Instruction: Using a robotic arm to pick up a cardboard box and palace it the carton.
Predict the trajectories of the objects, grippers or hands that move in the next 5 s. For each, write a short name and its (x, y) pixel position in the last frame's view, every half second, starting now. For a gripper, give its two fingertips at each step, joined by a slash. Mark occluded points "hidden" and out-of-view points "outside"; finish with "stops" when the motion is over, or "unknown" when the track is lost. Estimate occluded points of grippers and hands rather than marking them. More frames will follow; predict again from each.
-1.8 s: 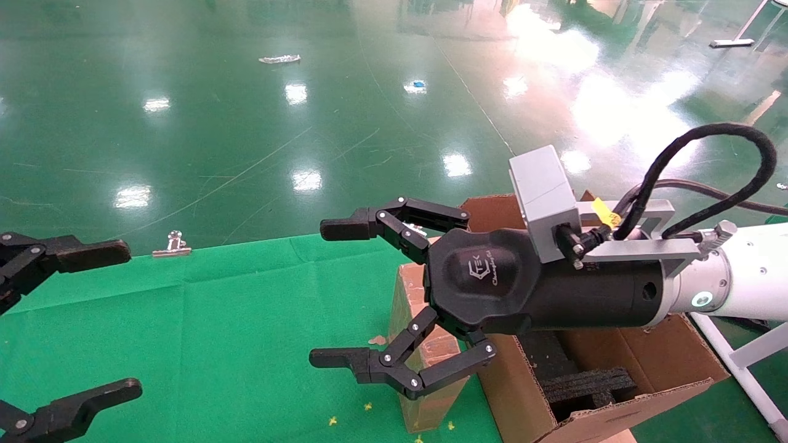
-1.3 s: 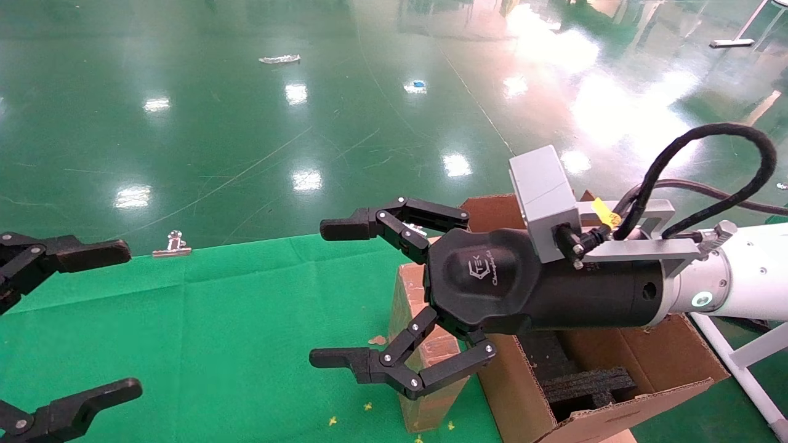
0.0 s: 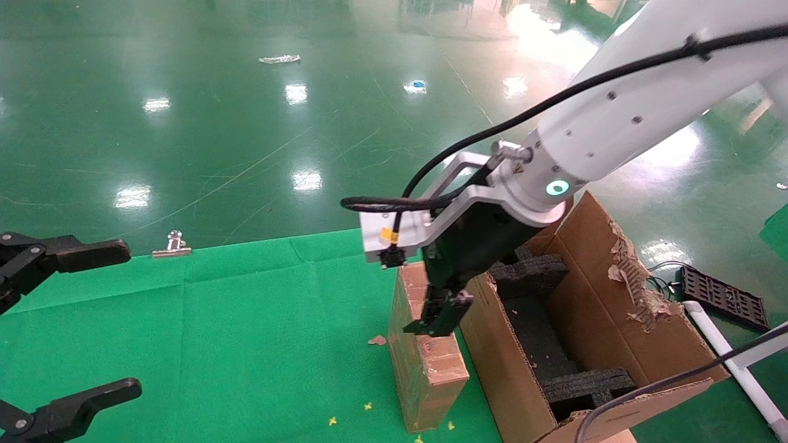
small brown cardboard box: (426, 347) (426, 347) (426, 347) (426, 347) (427, 347) (433, 344) (432, 322) (498, 143) (566, 189) (617, 283) (611, 310)
robot's left gripper: outside/(28, 311) outside/(28, 311) outside/(28, 311) outside/(28, 311) outside/(28, 311) (39, 442)/(35, 315) (58, 411)/(53, 330) (68, 379)/(66, 352) (69, 368)/(68, 361) (69, 371)/(68, 359) (66, 390)/(62, 343)
robot's right gripper: (406, 341)/(393, 282) (436, 351)/(423, 293) (430, 343)/(444, 293) (414, 342)/(448, 312) (415, 353)/(448, 324) (423, 359)/(451, 333) (426, 324)/(441, 310) (483, 164)/(492, 159) (590, 209)/(599, 206) (617, 273)/(626, 271) (615, 309)/(624, 307)

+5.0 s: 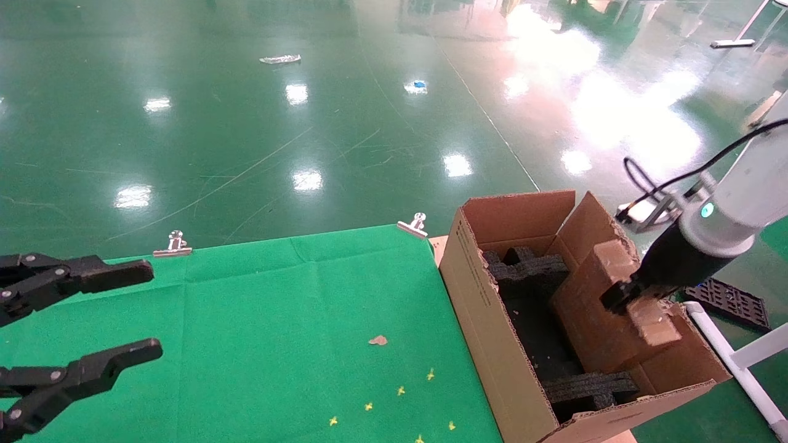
small brown cardboard box: (611, 310) (603, 315) (596, 320) (592, 322) (577, 328) (566, 334) stops
robot's left gripper: (66, 390)/(62, 343) (50, 426)/(45, 322) outside/(30, 312) stops
robot's right gripper: (615, 309)/(624, 307) (588, 326)/(595, 324) (586, 330)/(591, 328) (591, 329)/(599, 326) (588, 329)/(608, 322) (575, 288)/(609, 277) (570, 175)/(609, 162) (530, 163)/(565, 146) (439, 204)/(465, 181) (372, 242)/(392, 206) (335, 288)/(348, 227)

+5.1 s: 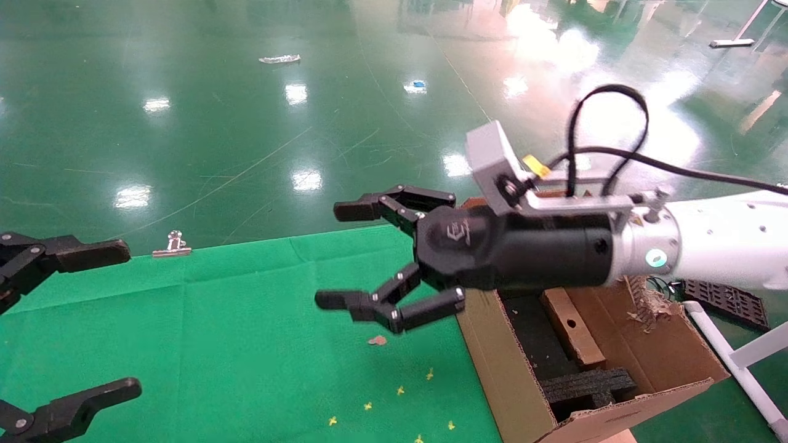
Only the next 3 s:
robot's right gripper: (332, 301)/(343, 232) (329, 368)/(331, 264) (329, 365)/(332, 262) stops

